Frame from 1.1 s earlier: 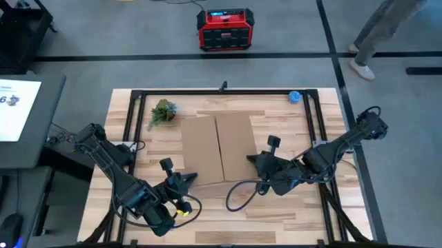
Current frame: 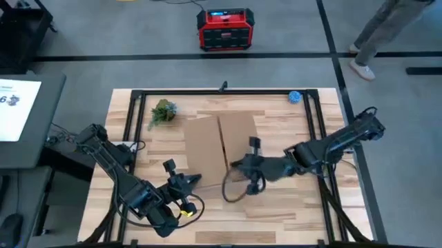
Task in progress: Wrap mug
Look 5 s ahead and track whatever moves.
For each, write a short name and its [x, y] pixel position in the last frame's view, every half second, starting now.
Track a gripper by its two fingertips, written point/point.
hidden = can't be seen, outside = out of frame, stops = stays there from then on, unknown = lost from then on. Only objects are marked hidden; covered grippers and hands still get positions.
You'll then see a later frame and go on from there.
brown cardboard box: [222, 153] [220, 150] [225, 146] [231, 143] stops
left gripper: [202, 175]/[201, 177] [202, 175]/[202, 177] [196, 176]/[195, 178] [188, 178]/[188, 180] [187, 168]/[187, 170] [191, 150]/[191, 152] [184, 138]/[184, 140] [171, 140]/[171, 142] [173, 145]/[173, 147] stops
right gripper: [231, 165]/[231, 163] [215, 157]/[215, 155] [218, 151]/[218, 149] [224, 146]/[224, 144] [245, 148]/[245, 145] [274, 153]/[274, 151] [292, 157]/[292, 154] [292, 157]/[292, 155] [288, 157]/[288, 155] [283, 149]/[283, 147] [279, 142]/[279, 140]

